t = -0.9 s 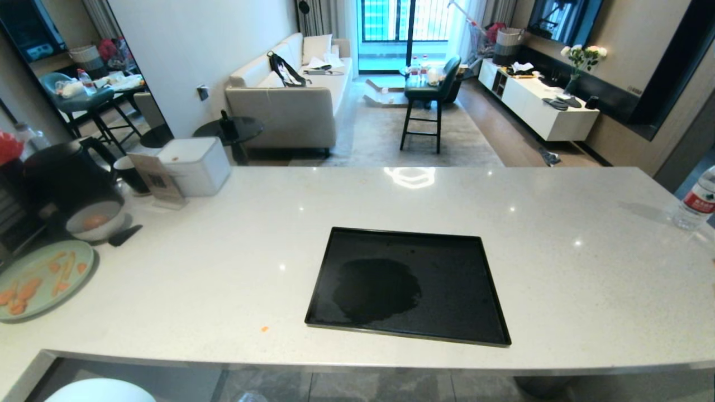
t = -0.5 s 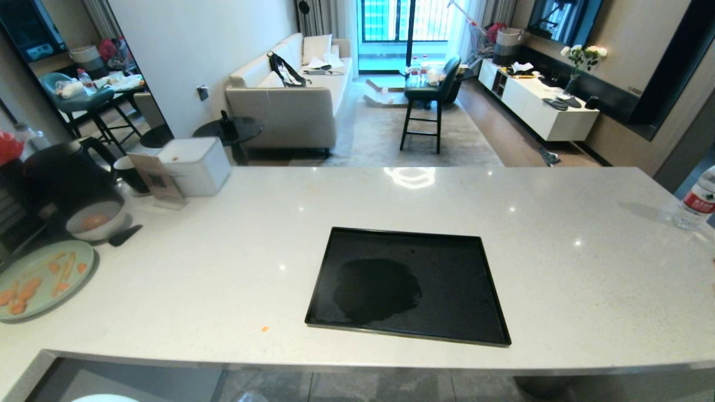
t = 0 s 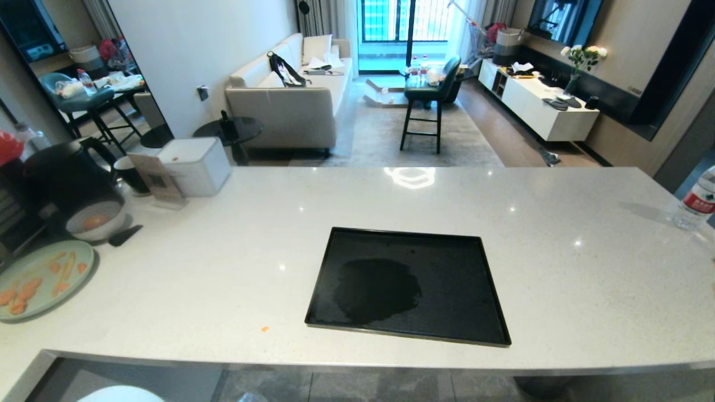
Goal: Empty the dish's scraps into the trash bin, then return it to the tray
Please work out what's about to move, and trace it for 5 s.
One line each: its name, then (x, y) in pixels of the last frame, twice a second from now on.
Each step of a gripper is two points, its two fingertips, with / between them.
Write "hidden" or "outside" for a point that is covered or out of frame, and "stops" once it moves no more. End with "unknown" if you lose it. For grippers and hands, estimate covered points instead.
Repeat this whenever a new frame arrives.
light blue bowl: (120, 398) (137, 357) (208, 286) (287, 234) (329, 244) (368, 254) (376, 269) (384, 280) stops
robot's left gripper: outside (101, 335)/(103, 336) (183, 255)/(185, 256) (266, 215)/(267, 216) (312, 228)/(314, 229) (345, 241)/(346, 241) (348, 256)/(349, 257) (362, 267)/(363, 267) (367, 265)/(368, 266) (363, 269)/(364, 270) (356, 269)/(363, 272)

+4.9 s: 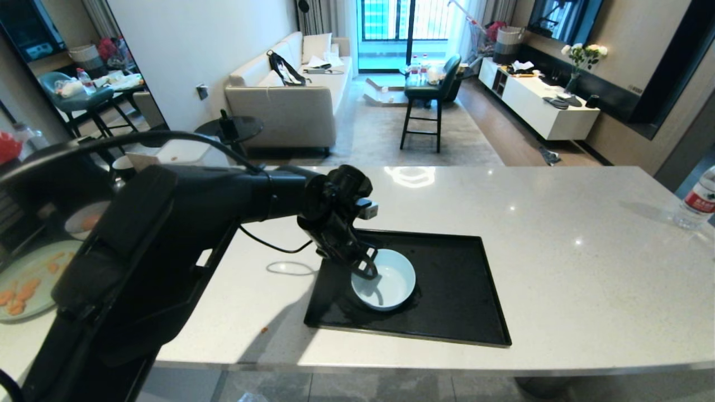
robot's left gripper: (360, 269)/(362, 270) (346, 264)/(370, 274) (337, 243)/(374, 257) (310, 252)/(351, 266) (298, 268)/(300, 268) (247, 279)/(248, 279) (156, 330)/(158, 330) outside outside outside outside

